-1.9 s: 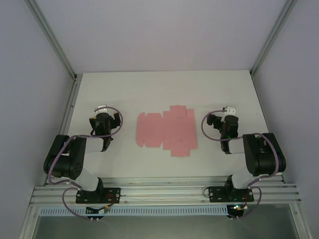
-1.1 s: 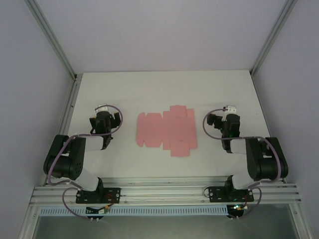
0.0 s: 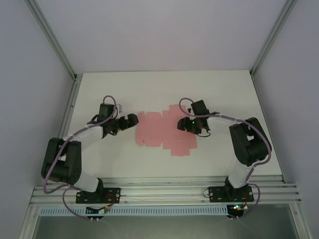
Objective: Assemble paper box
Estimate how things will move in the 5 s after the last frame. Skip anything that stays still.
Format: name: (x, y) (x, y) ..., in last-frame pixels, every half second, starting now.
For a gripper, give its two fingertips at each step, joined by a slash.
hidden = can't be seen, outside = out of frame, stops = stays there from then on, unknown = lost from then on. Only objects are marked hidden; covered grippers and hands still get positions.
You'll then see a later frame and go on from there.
pink paper box: (168, 129) (167, 126) (168, 123) (172, 112) (174, 105) (172, 115) (170, 125) (171, 136) (167, 139) (166, 138) (167, 134)
robot's left gripper: (123, 124)/(137, 120) (137, 127)/(148, 123) (143, 119)/(144, 118) (143, 112)/(143, 112) (140, 110)/(140, 110) (137, 112)/(137, 112) (110, 105)/(125, 101) (126, 101)/(141, 101) (147, 105)/(157, 112) (153, 104)/(164, 112) (146, 104)/(161, 111)
robot's right gripper: (180, 127)/(188, 129) (179, 125)/(186, 127) (183, 124)/(192, 127) (199, 118)/(208, 120) (199, 116)/(202, 116) (200, 110)/(200, 110) (187, 109)/(187, 109) (181, 116)/(181, 116) (175, 117)/(175, 116) (175, 117)/(175, 116) (175, 114)/(175, 114)

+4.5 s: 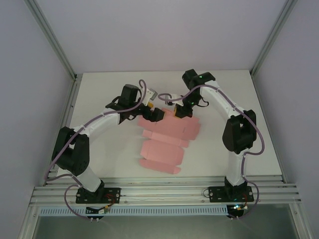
pink paper box: (166, 138) (167, 134) (168, 129) (168, 126) (168, 124) (168, 123) (168, 120) (168, 115) (169, 114) stops
robot's left gripper: (153, 104)/(164, 112) (146, 104)/(161, 111) (123, 116)/(140, 116) (124, 126)/(139, 123) (135, 120)/(148, 118) (143, 119)/(154, 118) (128, 123)/(144, 121) (101, 118)/(118, 111) (105, 111)/(120, 104) (118, 103)/(131, 98) (141, 104)/(150, 104)
robot's right gripper: (175, 117)/(175, 117) (175, 114)/(175, 114) (174, 108)/(174, 108) (173, 101)/(173, 101) (172, 104)/(172, 104) (174, 106)/(174, 106) (171, 102)/(171, 101) (167, 97)/(167, 97) (166, 92)/(166, 92) (170, 99)/(170, 99) (170, 99)/(170, 99)

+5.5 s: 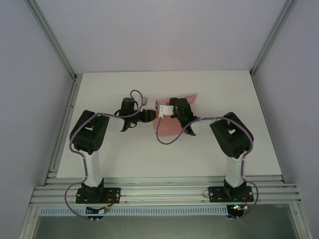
pink paper box: (172, 115) (173, 116) (173, 116) (174, 117) (174, 118) stops
robot's left gripper: (152, 112)/(157, 113) (156, 111)/(163, 112) (156, 111)/(161, 112) (159, 110)/(162, 111) (157, 117)/(161, 118) (158, 115)/(162, 117) (160, 113)/(165, 115) (161, 113)/(168, 114) (155, 112)/(161, 113) (153, 107)/(159, 107) (157, 112)/(161, 113)
robot's right gripper: (171, 99)/(171, 99) (172, 101)/(172, 101) (172, 101)/(172, 101) (173, 102)/(173, 102) (172, 104)/(172, 104) (174, 109)/(175, 105) (175, 107)/(175, 105) stops

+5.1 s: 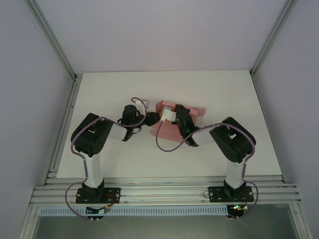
robot's left gripper: (157, 112)/(162, 113) (160, 111)/(161, 111) (160, 110)/(160, 110) (160, 110)/(160, 110) (156, 111)/(161, 112) (128, 104)/(141, 101) (148, 106)/(158, 106) (159, 106)/(164, 107) (159, 111)/(164, 112) (145, 106)/(151, 108) (158, 108)/(161, 109)
robot's right gripper: (177, 106)/(177, 106) (176, 106)/(177, 104) (187, 107)/(189, 103) (191, 104)/(191, 104) (190, 101)/(190, 101) (187, 99)/(187, 99) (187, 101)/(187, 101) stops

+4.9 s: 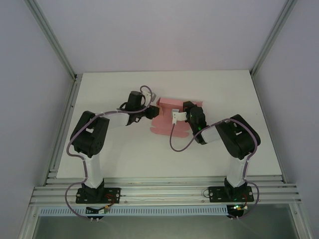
pink paper box: (175, 116) (175, 116) (176, 115) (176, 117) (172, 124) (167, 127) (167, 126) (168, 126) (168, 126) (167, 125) (166, 124)
robot's left gripper: (156, 107)/(160, 109) (160, 106)/(163, 108) (161, 102)/(167, 103) (155, 110)/(161, 112) (137, 115)/(145, 117) (138, 116)/(144, 117) (147, 115)/(151, 117) (149, 114)/(153, 116) (149, 115)/(154, 116) (152, 118)/(155, 120) (145, 113)/(152, 115)
robot's right gripper: (185, 102)/(185, 102) (187, 102)/(187, 102) (187, 102)/(187, 102) (187, 102)/(187, 102) (184, 106)/(184, 106) (178, 109)/(178, 109) (177, 107)/(177, 107) stops

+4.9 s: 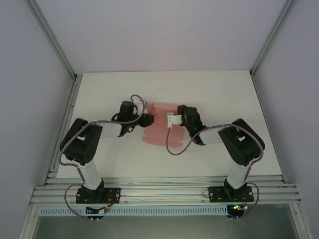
pink paper box: (166, 124) (166, 124) (167, 125) (168, 125) (168, 123) (167, 124) (166, 122) (159, 120) stops
robot's left gripper: (148, 114)/(154, 116) (135, 114)/(147, 116) (133, 108)/(143, 107) (151, 112)/(156, 114) (155, 111)/(157, 112) (151, 111)/(152, 111) (150, 112)/(151, 112) (139, 112)/(140, 112) (145, 108)/(146, 108) stops
robot's right gripper: (179, 107)/(179, 107) (179, 107)/(179, 107) (179, 107)/(179, 107) (179, 107)/(179, 107) (180, 107)/(180, 107) (179, 107)/(179, 107) (178, 109)/(178, 108) (184, 96)/(198, 82) (183, 102)/(197, 88) (175, 109)/(187, 96) (184, 100)/(203, 93)

